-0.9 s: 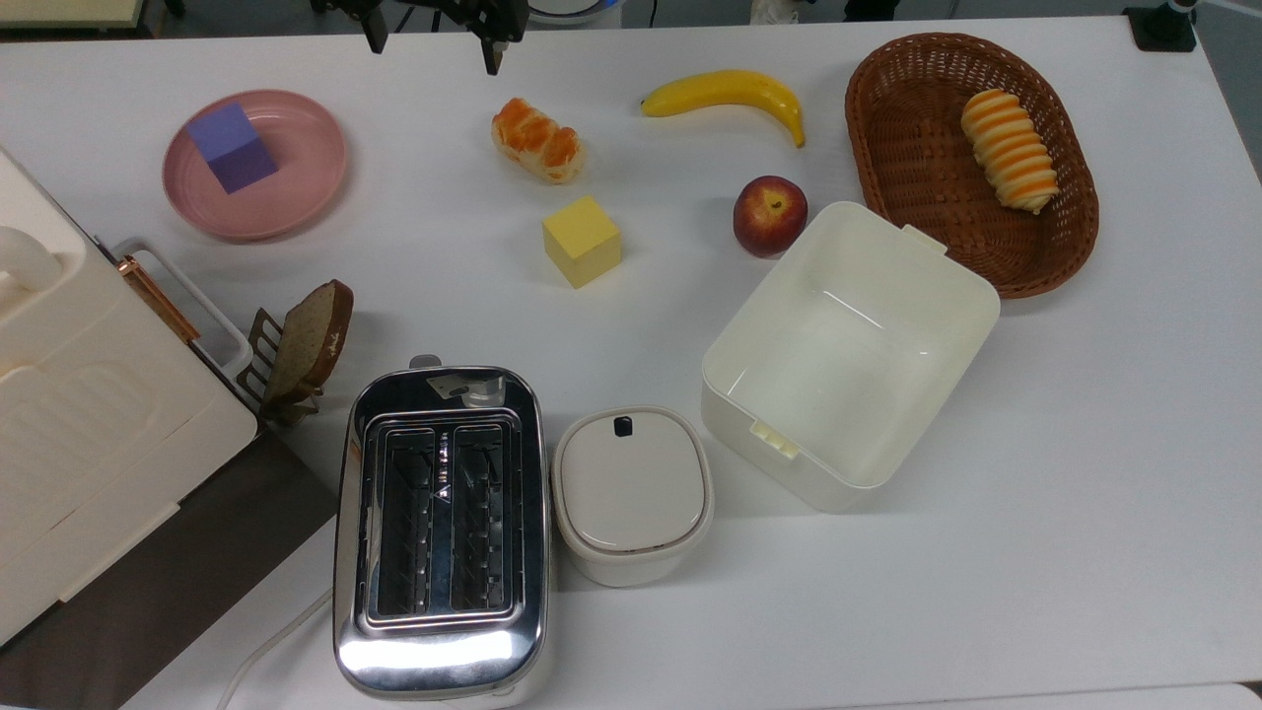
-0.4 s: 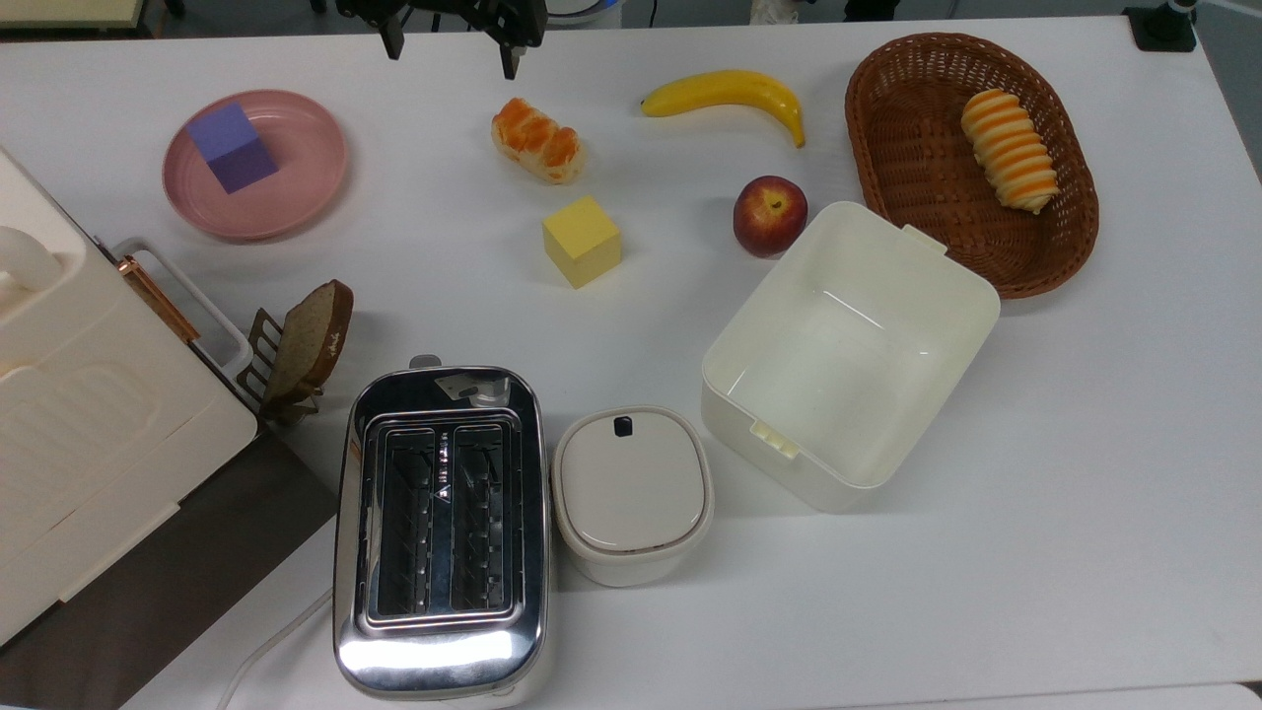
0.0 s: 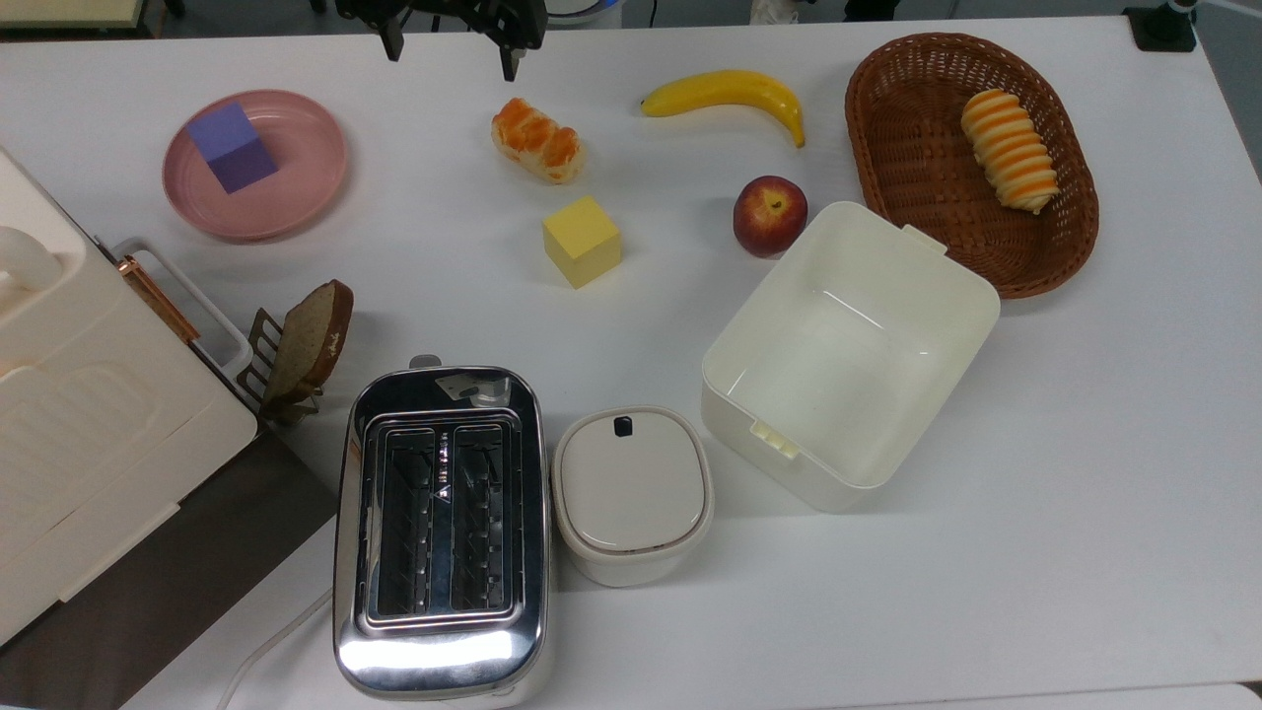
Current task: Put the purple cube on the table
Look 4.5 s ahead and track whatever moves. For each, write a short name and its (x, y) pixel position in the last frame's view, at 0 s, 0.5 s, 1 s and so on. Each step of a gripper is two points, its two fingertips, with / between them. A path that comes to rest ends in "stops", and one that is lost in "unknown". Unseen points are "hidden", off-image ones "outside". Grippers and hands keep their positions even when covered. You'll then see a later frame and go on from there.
purple cube: (233, 148) (233, 148) (233, 148) (233, 148) (233, 148) (235, 144) (240, 121) (414, 187) (489, 254) (499, 270)
gripper: (404, 55)/(508, 72) (421, 66)/(524, 82) (301, 52)/(402, 48) (188, 86)/(278, 70) (175, 120)/(256, 96) (199, 142)/(263, 121) (209, 116)/(259, 100) (377, 166)/(430, 153) (465, 245)/(533, 238) (495, 185)/(585, 188)

